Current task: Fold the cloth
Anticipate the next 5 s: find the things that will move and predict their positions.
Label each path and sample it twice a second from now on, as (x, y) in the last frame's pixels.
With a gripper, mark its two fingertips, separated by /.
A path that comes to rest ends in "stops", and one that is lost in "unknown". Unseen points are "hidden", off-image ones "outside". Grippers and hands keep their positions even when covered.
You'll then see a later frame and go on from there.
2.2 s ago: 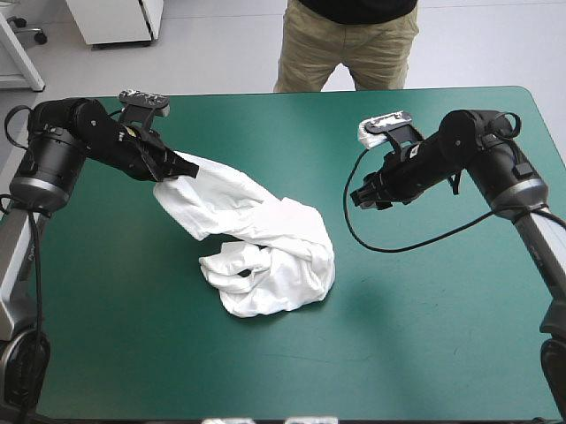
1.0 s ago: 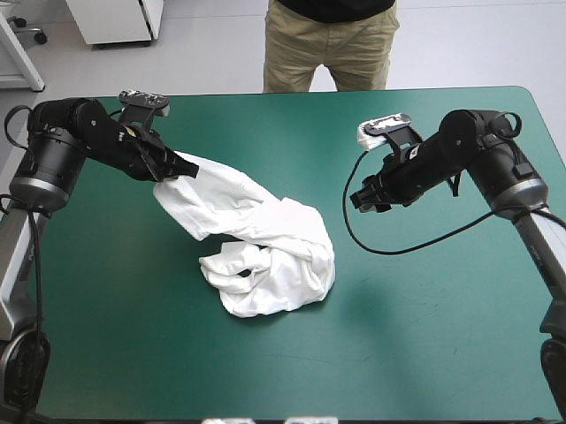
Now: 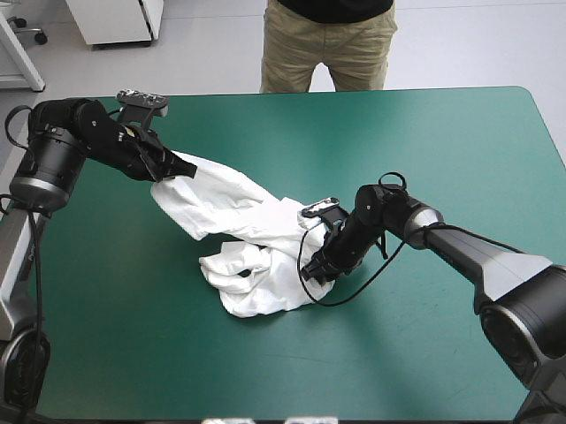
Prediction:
white T-shirt: (256, 240) (278, 243) (338, 129) (300, 161) (276, 211) (293, 234) (310, 235) (311, 244) (311, 252) stops
left gripper: (175, 170)/(172, 175) (157, 155)/(153, 160) (87, 48)/(84, 56) outside (106, 74)/(103, 81) (149, 103)/(147, 110) (191, 128)/(186, 138) (196, 125)/(187, 143) (200, 127)/(188, 154) (206, 153)/(195, 181) (220, 184)/(214, 202)
right gripper: (318, 276)/(323, 283) (363, 257)/(368, 262) (460, 115)/(465, 124) (525, 82)/(530, 93) (474, 92)/(478, 101) (392, 107)/(395, 114) (394, 94)/(398, 106) (402, 83)/(409, 107) (415, 87)/(424, 121) (436, 144)/(446, 182) (440, 197)/(451, 237)

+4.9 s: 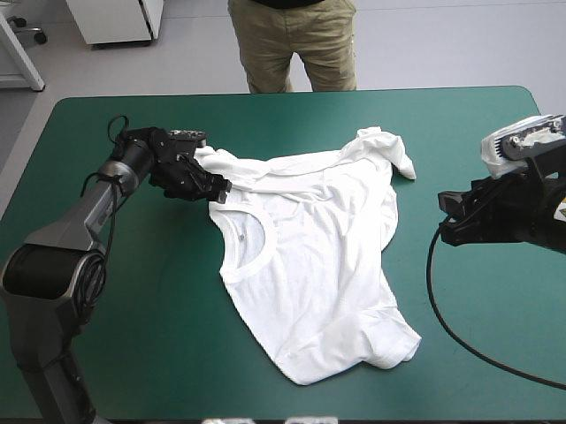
white T-shirt: (311, 252) (311, 252) (311, 252) (311, 252) (310, 251) (307, 227) (299, 181) (287, 146) (288, 163) (297, 213) (305, 264)
left gripper: (221, 178)/(214, 201) (219, 196)/(215, 203) (219, 199)/(217, 204) (219, 199)/(217, 204) (219, 199)/(216, 205) (209, 168)/(206, 173) outside outside outside outside (198, 118)/(195, 123)
right gripper: (440, 196)/(451, 237) (435, 221)/(447, 261) (410, 312)/(428, 347) (388, 322)/(406, 350) (381, 330)/(390, 344) (379, 282)/(383, 288) outside outside outside outside (361, 112)/(363, 117)

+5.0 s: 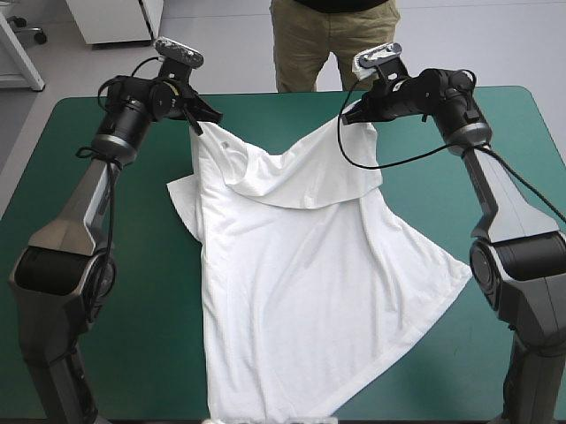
white T-shirt: (305, 265) (315, 225) (315, 228) (315, 228) (315, 228) (315, 228) (315, 228) (315, 226) (315, 222) (315, 219) (315, 217)
left gripper: (198, 118)/(195, 123) (198, 109)/(193, 122) (199, 91)/(191, 120) (195, 123)/(183, 157) (232, 287)/(215, 321) (248, 367)/(235, 399) (264, 384)/(256, 413) (269, 373)/(266, 384) (272, 330)/(269, 335) (269, 297)/(265, 302) (263, 270)/(260, 275)
right gripper: (361, 112)/(363, 117) (388, 98)/(390, 109) (399, 85)/(406, 111) (436, 93)/(446, 132) (471, 170)/(482, 218) (465, 180)/(478, 228) (458, 177)/(471, 224) (458, 179)/(471, 226) (478, 193)/(488, 234) (470, 202)/(478, 236) (449, 208)/(457, 237)

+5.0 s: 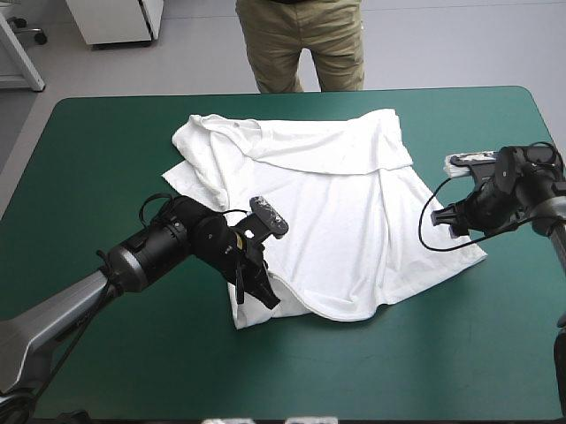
white T-shirt: (315, 216) (315, 216) (313, 214) (304, 185) (298, 150) (301, 162) (271, 214) (288, 175) (284, 61) (295, 109) (304, 152)
left gripper: (263, 268)/(259, 273) (264, 268)/(260, 273) (259, 259)/(255, 265) (198, 170)/(194, 176) (102, 51)/(96, 60) (47, 3)/(42, 11) outside (147, 3)/(142, 10) outside (172, 64)/(168, 69) (192, 158)/(189, 163)
right gripper: (447, 208)/(455, 237) (452, 221)/(459, 249) (460, 247)/(463, 252) (441, 197)/(443, 204) (470, 76)/(474, 86) (506, 9)/(510, 20) outside (456, 2)/(459, 10) outside (428, 52)/(430, 59) (436, 170)/(438, 176)

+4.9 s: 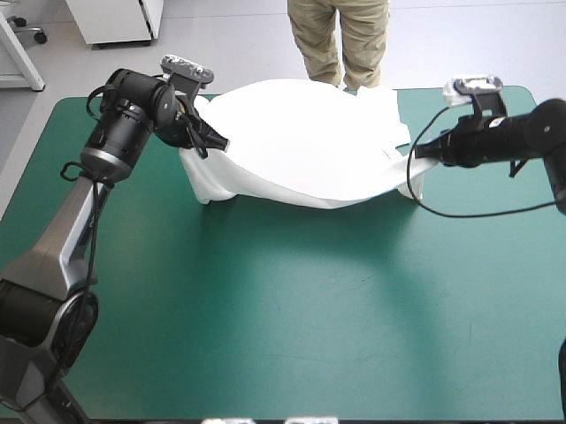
white T-shirt: (305, 144) (303, 172) (302, 193) (302, 214) (302, 234) stops
left gripper: (198, 138)/(195, 143) (176, 211)/(173, 217) (178, 235)/(171, 249) (179, 258)/(170, 279) (181, 281)/(169, 309) (183, 168)/(178, 197) (197, 171)/(195, 196) (200, 176)/(198, 200) (198, 195)/(196, 201) stops
right gripper: (436, 151)/(438, 157) (437, 221)/(439, 227) (442, 239)/(445, 255) (447, 256)/(452, 281) (453, 273)/(459, 308) (445, 210)/(451, 246) (444, 206)/(449, 242) (442, 204)/(448, 241) (442, 202)/(447, 239) (433, 151)/(441, 184) (421, 167)/(427, 190)

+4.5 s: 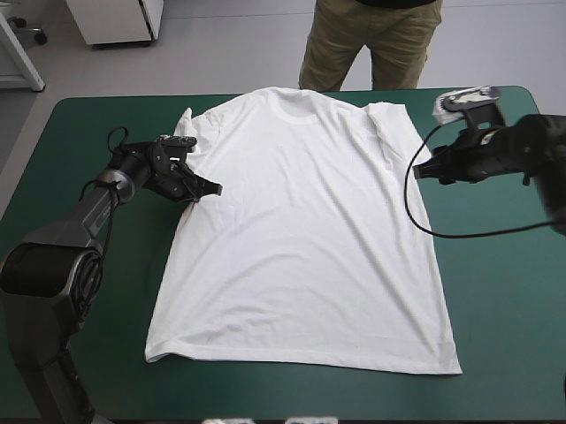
white T-shirt: (302, 235) (302, 235) (302, 235) (302, 230) (302, 205) (302, 182) (292, 222) (296, 167) (292, 72) (289, 125) (286, 178)
left gripper: (198, 195)/(196, 201) (198, 196)/(197, 201) (199, 196)/(197, 202) (193, 188)/(191, 194) (166, 148)/(164, 154) (139, 109)/(136, 115) (96, 116)/(94, 124) (140, 77)/(137, 84) (140, 17)/(137, 24) (149, 111)/(146, 118) (158, 206)/(155, 212)
right gripper: (433, 151)/(441, 184) (421, 167)/(427, 190) (409, 183)/(413, 196) (403, 186)/(406, 191) (424, 143)/(426, 149) (445, 101)/(447, 109) (475, 131)/(478, 139) (433, 76)/(436, 84) (431, 17)/(434, 24) (424, 103)/(426, 110) (417, 190)/(419, 195)

